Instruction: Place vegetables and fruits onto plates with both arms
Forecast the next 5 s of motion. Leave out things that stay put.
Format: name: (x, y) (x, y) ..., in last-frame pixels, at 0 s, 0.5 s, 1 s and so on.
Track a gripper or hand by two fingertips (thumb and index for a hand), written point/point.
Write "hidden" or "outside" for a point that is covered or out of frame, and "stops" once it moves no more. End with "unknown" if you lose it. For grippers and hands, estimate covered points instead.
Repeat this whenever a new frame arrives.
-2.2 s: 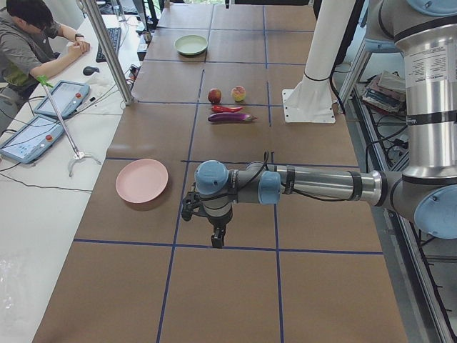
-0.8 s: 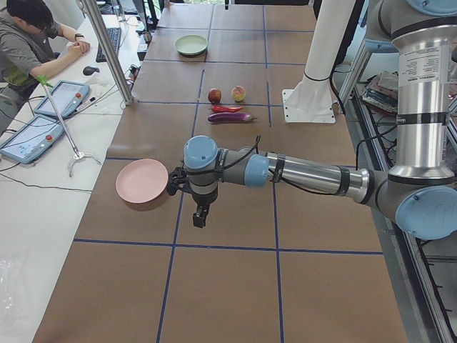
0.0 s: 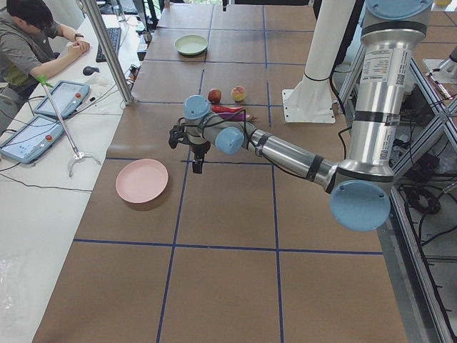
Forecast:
purple eggplant: (231, 117) (231, 117) (231, 117) (231, 117) (231, 118) (227, 119) (215, 121) (202, 123) (180, 142) (156, 166) (146, 174)
human hand on the left: (77, 45)/(83, 49) (77, 45)/(83, 49) (77, 45)/(83, 48) (78, 44)/(83, 48) (78, 44)/(84, 48) (78, 44)/(84, 48) (77, 43)/(84, 47) (77, 42)/(84, 46) (65, 54)/(71, 57) (51, 67)/(55, 71) (45, 72)/(49, 76)
human hand on the right: (81, 44)/(86, 51) (81, 44)/(86, 51) (82, 44)/(87, 51) (82, 44)/(87, 51) (82, 44)/(88, 51) (82, 44)/(87, 51) (83, 44)/(87, 51) (83, 44)/(88, 51) (74, 49)/(77, 54) (62, 55)/(64, 57) outside
robot's left gripper: (199, 174)/(204, 156) (214, 137)/(215, 121) (227, 121)/(226, 107) (229, 122)/(227, 109) (228, 123)/(227, 112) (228, 124)/(227, 117) (225, 123)/(225, 118) (193, 128)/(193, 123) (156, 157)/(157, 152) (144, 177)/(145, 171) (137, 182)/(140, 167)
robot's right gripper: (226, 13)/(226, 7) (226, 13)/(226, 7) (226, 13)/(226, 7) (226, 13)/(226, 7) (226, 13)/(226, 7) (226, 13)/(226, 7) (226, 13)/(226, 7) (226, 13)/(226, 8) (223, 16)/(222, 11) (216, 21)/(215, 16) (210, 32)/(210, 27)

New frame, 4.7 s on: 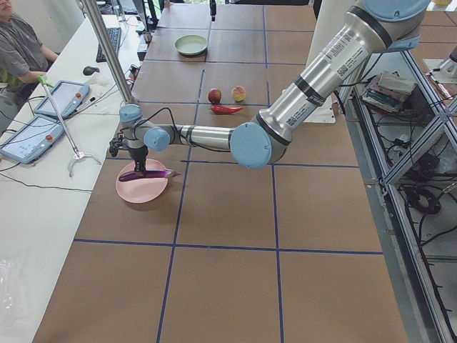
yellow-pink peach: (239, 94) (239, 94) (239, 94) (239, 94) (239, 93) (239, 92) (239, 91) (226, 79) (206, 61) (186, 42) (188, 41)
robot's left gripper: (140, 179)/(142, 172) (138, 183)/(142, 166) (147, 177)/(151, 160) (155, 170)/(158, 153) (158, 166)/(160, 150) (160, 167)/(161, 150) (161, 168)/(162, 152) (161, 168)/(162, 151) (163, 168)/(164, 151) (165, 167)/(167, 150) (168, 166)/(170, 150)
robot's right gripper: (214, 25)/(212, 20) (210, 37)/(210, 32) (222, 59)/(224, 54) (239, 82)/(240, 74) (239, 93)/(240, 84) (237, 97)/(237, 87) (238, 98)/(238, 89) (229, 79)/(230, 70) (203, 52)/(202, 44) (186, 43)/(184, 37) (188, 44)/(186, 38)

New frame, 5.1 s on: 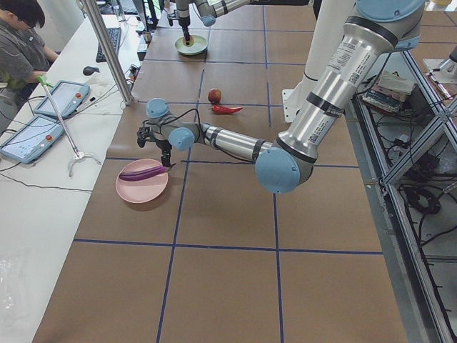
red chili pepper: (225, 109) (225, 109) hidden hidden (225, 109) (225, 109) (224, 109) (221, 109) (198, 118) (160, 135) (139, 157)
human hand on the right: outside outside outside outside outside outside (38, 46)/(42, 51) (36, 49)/(41, 53) (37, 56)/(43, 60) (40, 67)/(47, 70) (47, 63)/(53, 66)
robot's left gripper: (168, 166)/(170, 150) (170, 164)/(171, 148) (180, 149)/(179, 134) (204, 128)/(201, 115) (230, 118)/(228, 106) (234, 114)/(232, 103) (233, 114)/(232, 106) (230, 113)/(230, 110) (209, 114)/(208, 110) (170, 137)/(170, 134) (147, 162)/(147, 159)
robot's right gripper: (189, 45)/(187, 39) (189, 45)/(186, 37) (186, 37)/(184, 30) (192, 30)/(190, 23) (196, 30)/(194, 23) (197, 30)/(195, 24) (197, 30)/(195, 24) (197, 30)/(195, 24) (199, 36)/(197, 29) (203, 48)/(202, 42) (206, 60)/(206, 54)

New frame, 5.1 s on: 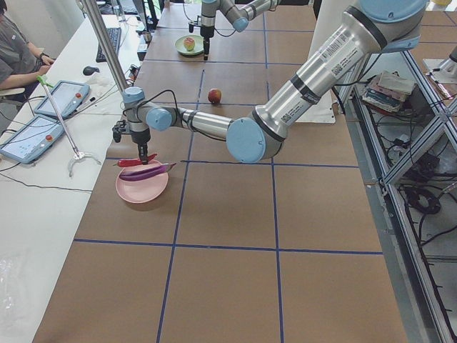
red pomegranate: (214, 96) (214, 96) (214, 96) (214, 96) (214, 96) (211, 92) (200, 77) (187, 55) (184, 44) (189, 44) (191, 46)
robot's left gripper: (145, 166)/(145, 162) (146, 169)/(147, 158) (152, 164)/(154, 150) (155, 161)/(157, 146) (156, 160)/(158, 145) (156, 160)/(159, 145) (157, 160)/(159, 145) (157, 159)/(159, 144) stops
robot's right gripper: (207, 61)/(207, 55) (211, 63)/(211, 56) (213, 76)/(213, 68) (211, 95)/(212, 84) (213, 100)/(214, 88) (215, 101)/(215, 91) (207, 89)/(206, 79) (186, 53)/(184, 45) (187, 45)/(183, 40) (193, 46)/(189, 40) (196, 46)/(192, 40)

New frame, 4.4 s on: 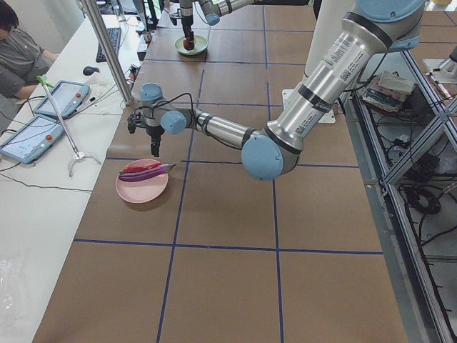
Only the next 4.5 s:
robot's left gripper: (157, 157)/(159, 142) (157, 156)/(159, 141) (159, 156)/(161, 141) (160, 173)/(166, 156) (162, 216)/(171, 195) (185, 236)/(192, 212) (216, 252)/(220, 226) (217, 253)/(220, 227) (214, 248)/(218, 223) (213, 247)/(218, 222)
robot's right gripper: (192, 46)/(188, 40) (196, 46)/(192, 41) (194, 43)/(189, 36) (197, 30)/(194, 24) (212, 22)/(210, 16) (219, 15)/(218, 10) (223, 14)/(223, 9) (228, 14)/(227, 8) stops

